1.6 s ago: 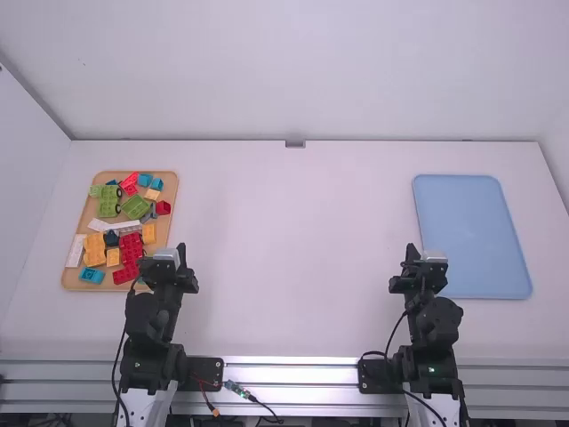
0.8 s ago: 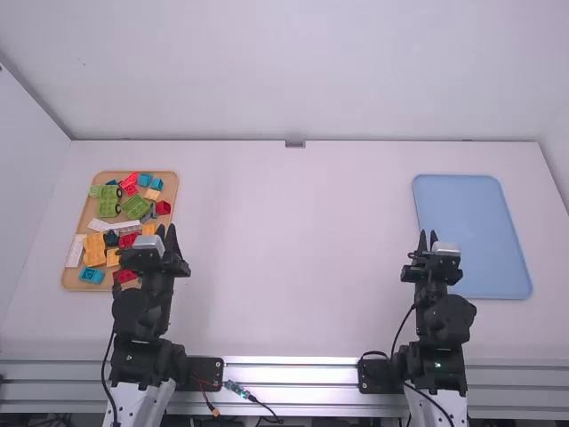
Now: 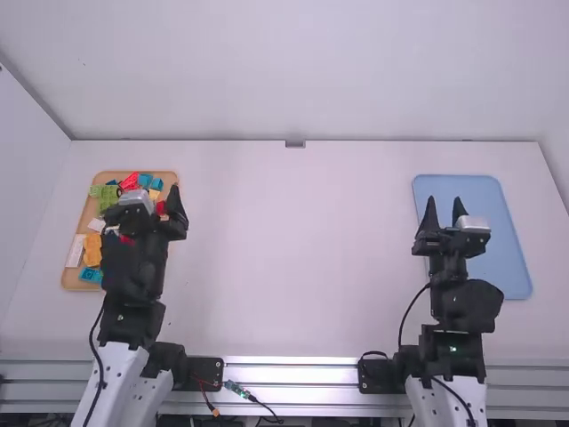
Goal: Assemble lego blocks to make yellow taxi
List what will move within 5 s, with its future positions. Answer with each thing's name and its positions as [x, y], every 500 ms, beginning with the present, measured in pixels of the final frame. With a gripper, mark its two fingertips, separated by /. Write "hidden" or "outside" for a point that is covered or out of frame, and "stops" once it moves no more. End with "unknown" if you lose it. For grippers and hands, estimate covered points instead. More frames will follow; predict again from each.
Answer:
robot's left gripper: [148, 189]/[175, 185] [155, 193]/[191, 186] [157, 199]/[196, 189] [146, 203]/[185, 189] [133, 203]/[174, 185] [114, 218]/[155, 199] [65, 232]/[106, 210] [44, 259]/[82, 239] [66, 247]/[102, 238] [77, 254]/[110, 245] [80, 258]/[108, 249]
robot's right gripper: [431, 197]/[454, 198] [419, 178]/[455, 180] [409, 158]/[456, 162] [395, 169]/[437, 172] [389, 177]/[429, 179] [380, 178]/[420, 178] [379, 177]/[419, 176] stops

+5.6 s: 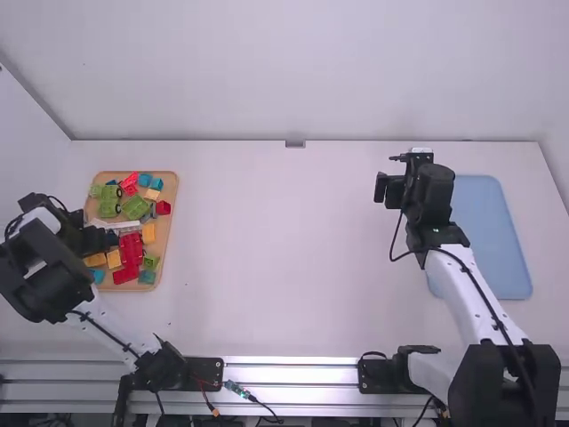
yellow wheeled lego car base: [94, 250] [94, 250] [94, 251] [94, 252] [122, 234] [157, 212] [199, 208] [253, 231] [277, 245] [282, 252] [281, 252]
robot's left gripper: [79, 259]/[108, 249] [79, 256]/[110, 247] [83, 264]/[111, 254] [88, 258]/[106, 252] [84, 254]/[103, 246] [115, 217]/[133, 214] [220, 200]/[232, 212] [264, 224]/[265, 241] [279, 237]/[278, 255] [278, 240]/[278, 263] [274, 220]/[277, 252]

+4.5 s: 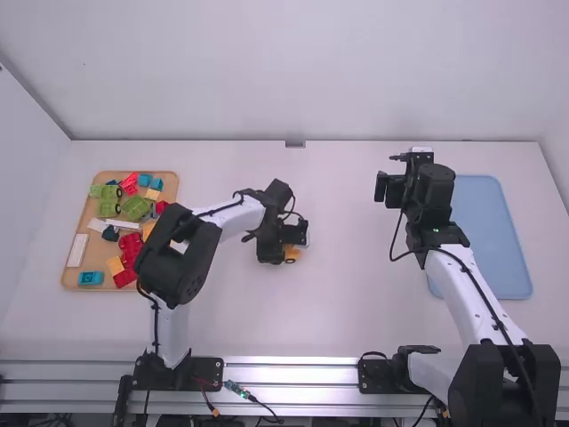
robot's left gripper: [278, 240]/[278, 263] [274, 220]/[277, 252] [224, 174]/[246, 198] [151, 182]/[188, 183] [139, 205]/[175, 196] [104, 240]/[140, 219] [91, 272]/[121, 245] [92, 267]/[115, 246] [102, 270]/[121, 253] [101, 262]/[116, 249] [101, 266]/[116, 252]

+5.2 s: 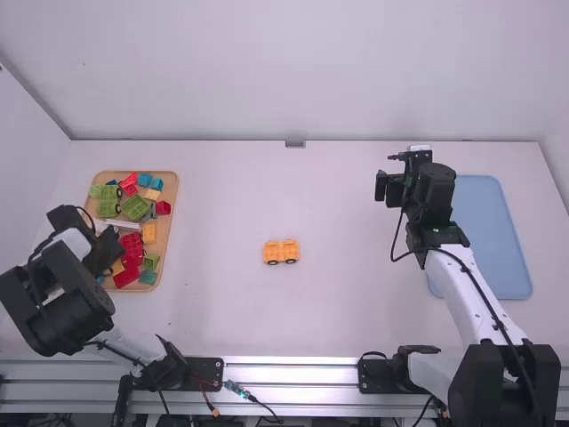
light yellow lego brick: [116, 265] [116, 265] [116, 265] hidden hidden hidden hidden hidden hidden [174, 205] [240, 201]
robot's left gripper: [102, 268]/[118, 254] [105, 272]/[121, 257] [106, 273]/[122, 260] [108, 275]/[125, 263] [107, 273]/[120, 265] [114, 274]/[126, 267] [113, 271]/[124, 264] [114, 271]/[124, 265] [111, 246]/[120, 240] [169, 198]/[178, 197] [246, 204]/[251, 211]
robot's right gripper: [380, 171]/[421, 169] [381, 171]/[421, 169] [380, 171]/[421, 169] [380, 171]/[421, 168] [381, 170]/[421, 167] [381, 170]/[421, 167] [381, 170]/[421, 167] [381, 170]/[421, 167] [379, 170]/[419, 167] [357, 172]/[393, 162] [328, 196]/[349, 171]

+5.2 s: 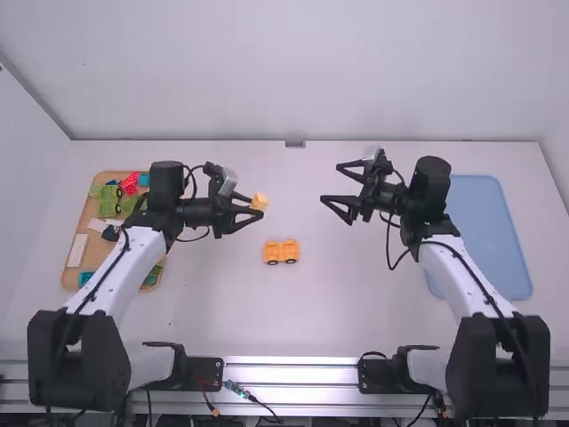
light yellow lego brick: [259, 203] [280, 203] [289, 196] [295, 193] [291, 194] [291, 193] [291, 194] [293, 193] [312, 183] [337, 180] [338, 207]
robot's left gripper: [260, 205]/[263, 213] [282, 204]/[282, 213] [290, 197]/[291, 206] [295, 193]/[297, 202] [292, 197]/[295, 205] [292, 195]/[294, 204] [292, 196]/[294, 204] [288, 186]/[298, 213] [275, 189]/[282, 212] [248, 188]/[264, 197] [233, 182]/[256, 195]
robot's right gripper: [321, 198]/[335, 168] [305, 205]/[301, 181] [296, 207]/[292, 187] [295, 200]/[293, 185] [290, 201]/[288, 189] [291, 200]/[289, 191] [291, 200]/[290, 192] [290, 203]/[288, 195] [316, 177]/[316, 171] [334, 176]/[340, 176] [342, 209]/[347, 201]

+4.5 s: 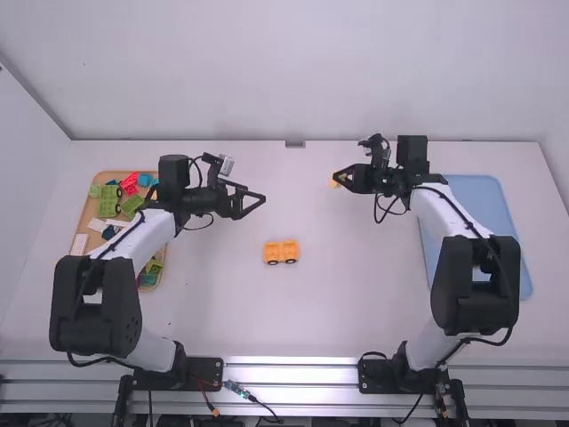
light yellow lego brick: [337, 180] [338, 207] [339, 235] [333, 250] hidden hidden [329, 252] stops
robot's left gripper: [248, 188]/[264, 197] [233, 182]/[256, 195] [225, 182]/[249, 198] [225, 183]/[249, 199] [223, 185]/[247, 201] [229, 185]/[249, 209] [243, 200]/[254, 231] [251, 216]/[259, 249] [259, 224]/[265, 259] [262, 232]/[267, 268] [266, 232]/[270, 267]
robot's right gripper: [334, 176]/[340, 176] [342, 209]/[347, 201] [339, 244]/[339, 235] [330, 251]/[329, 242] [327, 258]/[326, 247] [330, 266]/[326, 236] [333, 239]/[331, 206] [333, 245]/[331, 212] [328, 250]/[327, 217] [326, 263]/[326, 229] [329, 270]/[328, 236]

